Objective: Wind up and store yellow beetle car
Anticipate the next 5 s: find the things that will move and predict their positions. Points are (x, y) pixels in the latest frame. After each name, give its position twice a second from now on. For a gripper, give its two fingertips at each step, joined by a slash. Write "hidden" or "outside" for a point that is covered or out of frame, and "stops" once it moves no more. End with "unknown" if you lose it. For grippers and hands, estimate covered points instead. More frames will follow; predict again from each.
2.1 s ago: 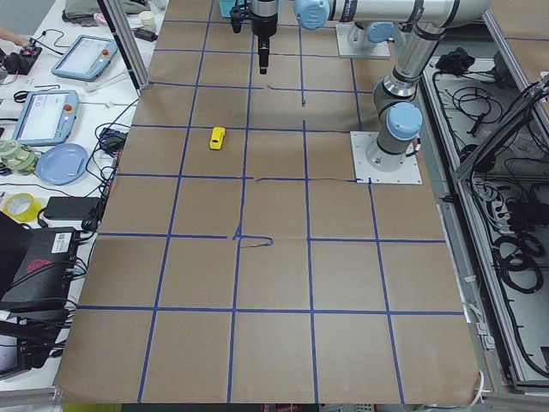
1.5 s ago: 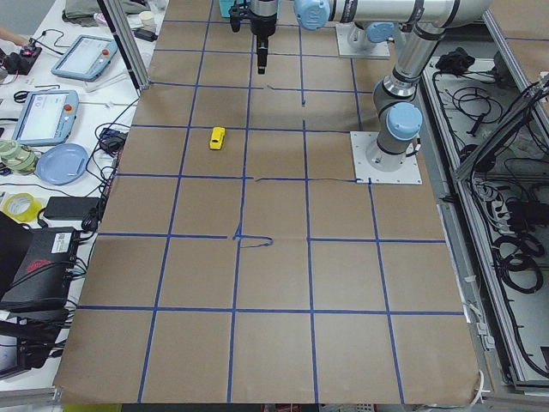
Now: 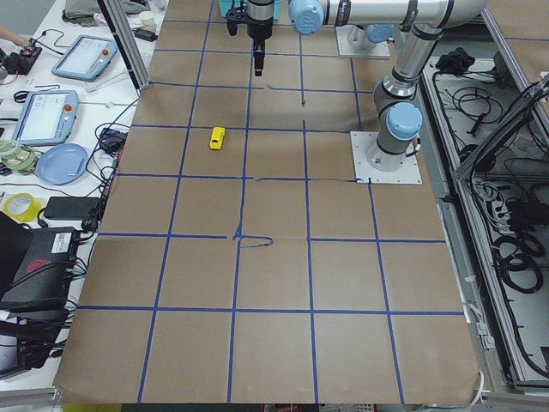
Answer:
robot's left gripper: (259, 76)/(259, 59) (260, 79)/(259, 61) (256, 84)/(247, 67) (242, 95)/(223, 82) (236, 112)/(215, 104) (230, 126)/(208, 121) (228, 137)/(207, 134) (229, 140)/(209, 138) (228, 139)/(210, 137) (225, 138)/(213, 137) (220, 125)/(210, 124)

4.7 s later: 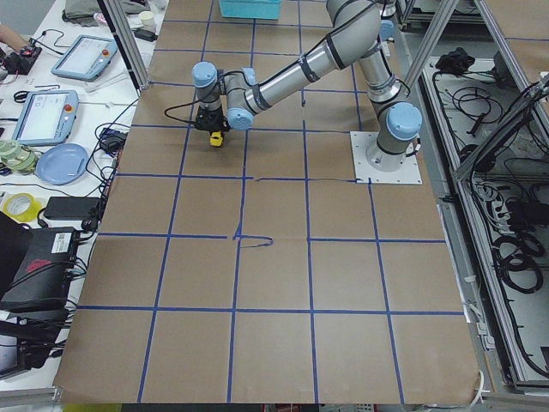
yellow beetle toy car: (217, 136) (219, 130) (220, 123) (221, 119) (220, 123) (219, 128) (218, 134) (218, 140) (217, 145) (218, 144) (220, 134)
robot's left gripper: (222, 135)/(212, 134) (222, 118)/(211, 118) (225, 114)/(215, 113) (225, 116)/(216, 116) (224, 121)/(214, 120) (223, 127)/(213, 127) (222, 133)/(212, 133) (222, 138)/(212, 138) (223, 146)/(213, 145) (223, 149)/(213, 148) (223, 145)/(209, 143)

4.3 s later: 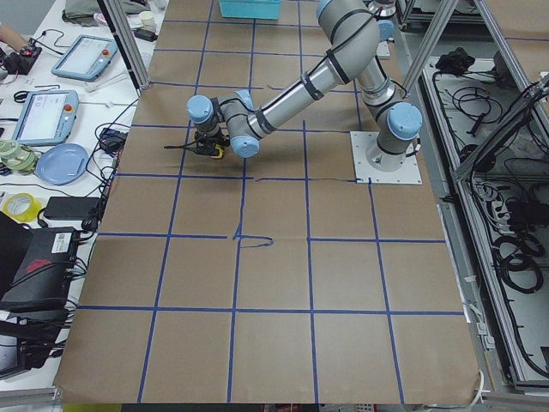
yellow beetle toy car: (217, 148) (219, 138) (221, 128) (225, 114) (227, 104) stops
robot's left gripper: (223, 149)/(213, 148) (223, 147)/(211, 146) (222, 137)/(206, 135) (222, 123)/(205, 117) (229, 115)/(210, 104) (229, 116)/(212, 105) (228, 107)/(216, 92) (232, 91)/(229, 74) (234, 97)/(232, 79) (234, 103)/(232, 84) (239, 106)/(237, 87)
robot's right gripper: outside outside outside outside outside outside outside outside (240, 45)/(230, 33) (241, 81)/(223, 74) (238, 92)/(217, 92)

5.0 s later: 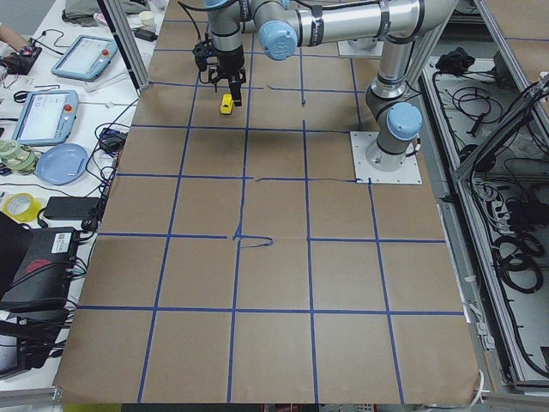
yellow beetle toy car: (227, 104) (225, 98) (222, 93) hidden hidden hidden hidden hidden hidden hidden hidden
robot's left gripper: (239, 106)/(237, 87) (240, 106)/(237, 87) (240, 105)/(237, 86) (240, 105)/(238, 86) (240, 104)/(238, 85) (241, 98)/(239, 79) (245, 89)/(244, 71) (250, 86)/(250, 68) (253, 87)/(254, 69) stops
robot's right gripper: (238, 92)/(217, 92) (237, 99)/(218, 100) (231, 98)/(221, 99) (226, 66)/(215, 65) (230, 23)/(220, 20) outside outside outside outside outside outside

